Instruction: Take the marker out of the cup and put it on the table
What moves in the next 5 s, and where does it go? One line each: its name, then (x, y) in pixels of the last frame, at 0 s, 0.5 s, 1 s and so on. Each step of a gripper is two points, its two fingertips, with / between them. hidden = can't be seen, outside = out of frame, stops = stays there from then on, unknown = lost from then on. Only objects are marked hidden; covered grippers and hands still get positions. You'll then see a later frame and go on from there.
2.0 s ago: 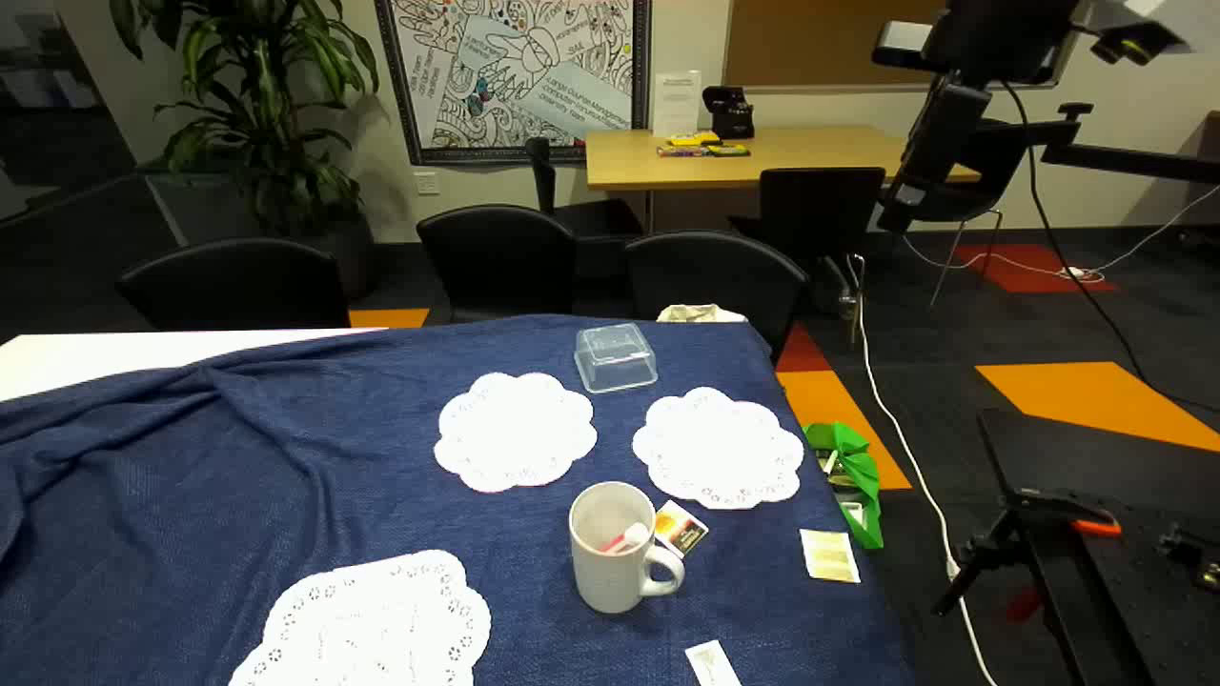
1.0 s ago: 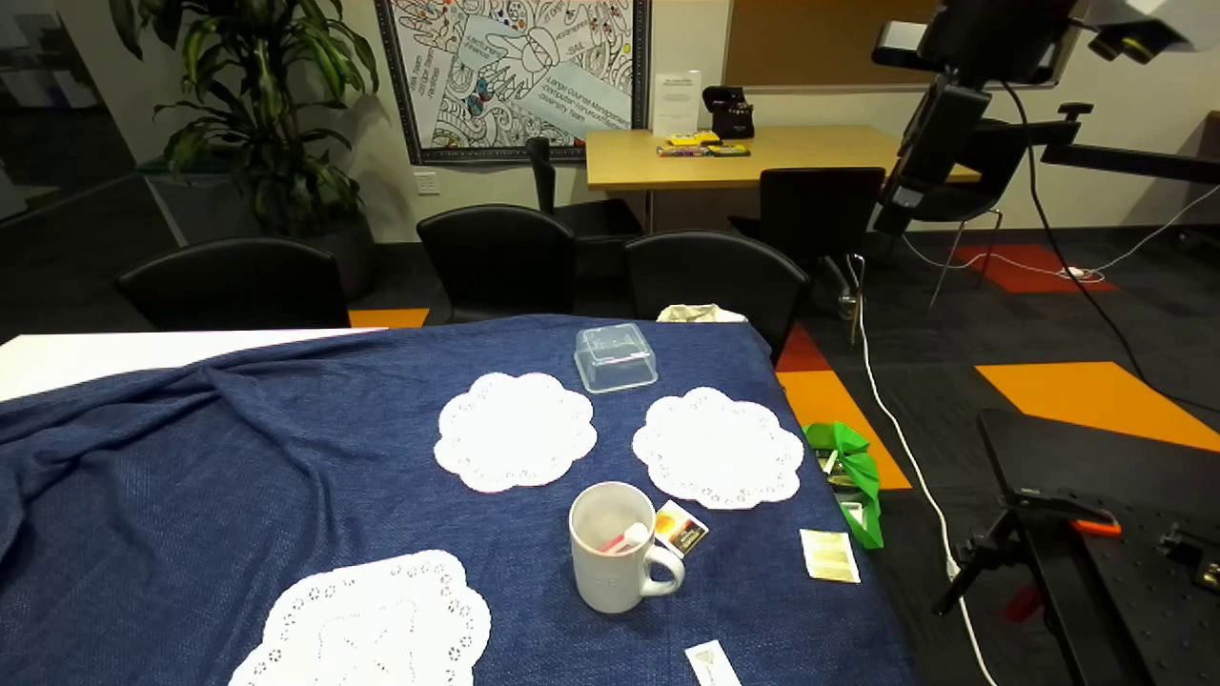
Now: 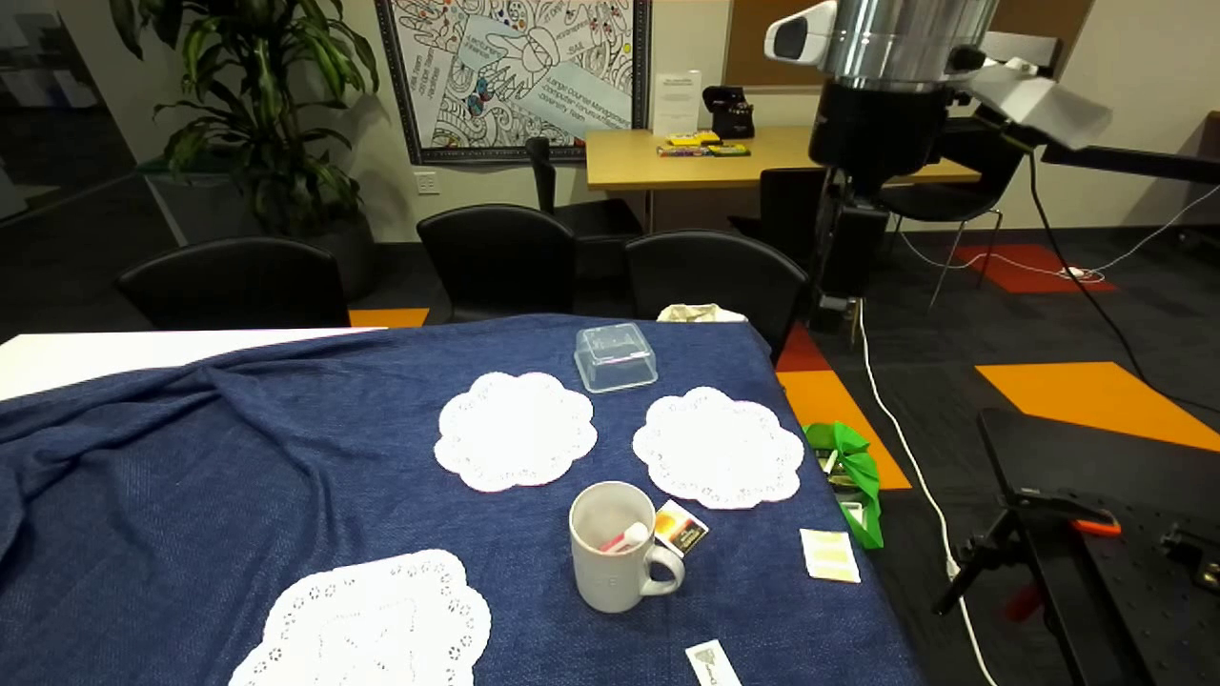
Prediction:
gripper: (814, 277)/(818, 327) (768, 356)/(770, 418) (736, 387)/(733, 454) (728, 379)/(722, 442) (690, 408)/(682, 454) (651, 435)/(643, 470) (629, 470)/(620, 505) (630, 493)/(621, 532) (628, 504)/(620, 541) (629, 508)/(620, 545) (632, 516)/(626, 546)

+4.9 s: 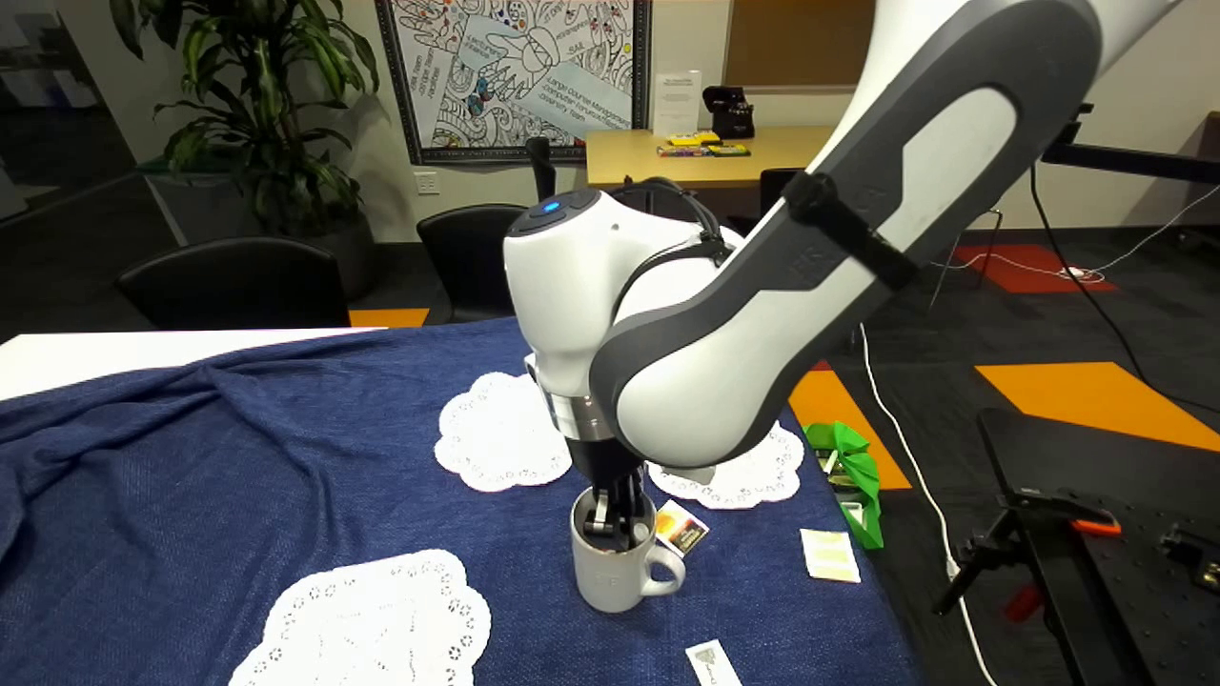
red and white marker: (618, 543) (612, 543) (603, 519) (601, 459) (614, 368) (615, 316) (607, 338) (572, 347) (537, 356) (523, 370) (538, 404)
gripper: (632, 513)/(624, 547) (632, 523)/(629, 539) (623, 502)/(618, 518) (630, 438)/(625, 455) (651, 345)/(645, 360) (652, 288)/(649, 300) (652, 312)/(652, 323) (613, 327)/(612, 338) (566, 330)/(564, 339) (553, 352)/(551, 362) (566, 383)/(563, 393)

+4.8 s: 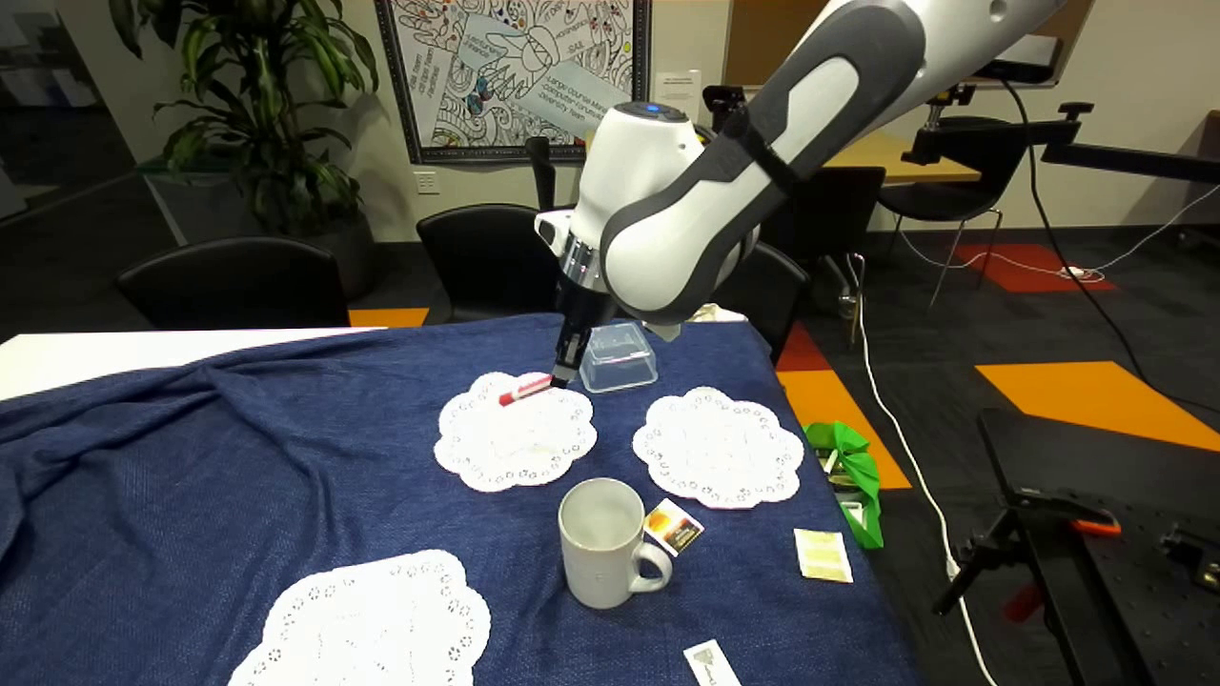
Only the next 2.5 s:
red and white marker: (530, 387) (550, 430) (556, 441) (562, 451) stops
gripper: (560, 372)/(558, 382) (570, 390)/(567, 405) (566, 365)/(555, 403) (554, 314)/(540, 356) (600, 256)/(589, 295) (638, 233)/(630, 271)

